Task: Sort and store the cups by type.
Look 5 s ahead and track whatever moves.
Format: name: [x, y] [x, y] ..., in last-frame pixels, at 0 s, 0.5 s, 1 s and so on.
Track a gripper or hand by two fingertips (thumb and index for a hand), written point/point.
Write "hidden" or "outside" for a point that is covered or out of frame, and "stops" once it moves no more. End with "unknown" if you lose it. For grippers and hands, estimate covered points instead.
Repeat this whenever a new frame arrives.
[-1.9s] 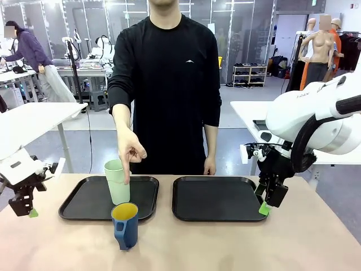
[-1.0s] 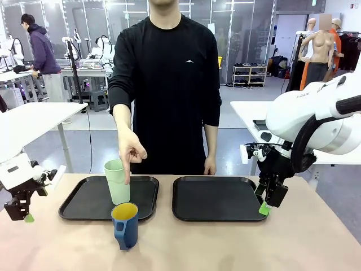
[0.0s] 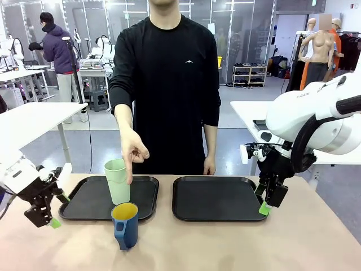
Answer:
robot's left gripper: [59, 226]/[68, 203] [73, 232]/[82, 208] [79, 241]/[88, 216] [86, 228]/[95, 204] [87, 224]/[95, 202] [87, 225]/[95, 203] [93, 227]/[101, 206] [102, 231]/[110, 210] [112, 235]/[120, 215] [121, 233]/[128, 213] [126, 236]/[133, 216]

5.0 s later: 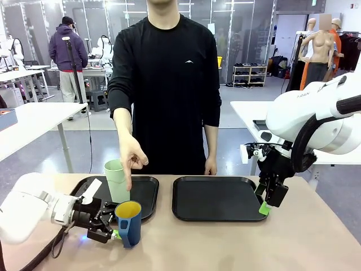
blue mug with yellow interior: [129, 224] [129, 224] [130, 224] [131, 225] [131, 225] [133, 225] [150, 223] [172, 211] [187, 197] [188, 197] [196, 193]
hand on the left: [147, 163]/[129, 189] [146, 163]/[128, 189] [146, 163]/[128, 188] [149, 156]/[135, 179] [144, 154]/[139, 169] [129, 170]/[125, 177] [131, 172]/[127, 179] stops
robot's left gripper: [126, 236]/[133, 216] [131, 239]/[139, 219] [135, 238]/[142, 221] [139, 233]/[144, 221] [138, 235]/[144, 220] [138, 235]/[145, 220] [156, 233]/[161, 218] [184, 224]/[184, 209] [201, 201]/[197, 188] [200, 204]/[197, 191] [211, 191]/[206, 180]

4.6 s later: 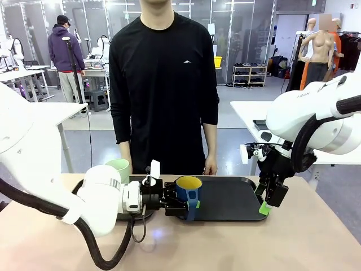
blue mug with yellow interior: [188, 198] [198, 192] [207, 187] [207, 188] [206, 191] [205, 191] [205, 191] [203, 191] stops
robot's left gripper: [201, 204]/[197, 191] [214, 187]/[208, 176] [222, 186]/[214, 177] [219, 190]/[211, 181] [216, 195]/[208, 185] [217, 194]/[209, 185] [216, 196]/[207, 184] [213, 196]/[203, 183] [211, 194]/[200, 182] [207, 196]/[197, 184] [207, 200]/[197, 188]

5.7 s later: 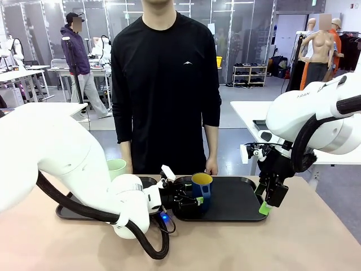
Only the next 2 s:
robot's left gripper: [206, 199]/[196, 187] [200, 200]/[189, 188] [194, 205]/[183, 191] [187, 216]/[176, 200] [179, 226]/[167, 208]

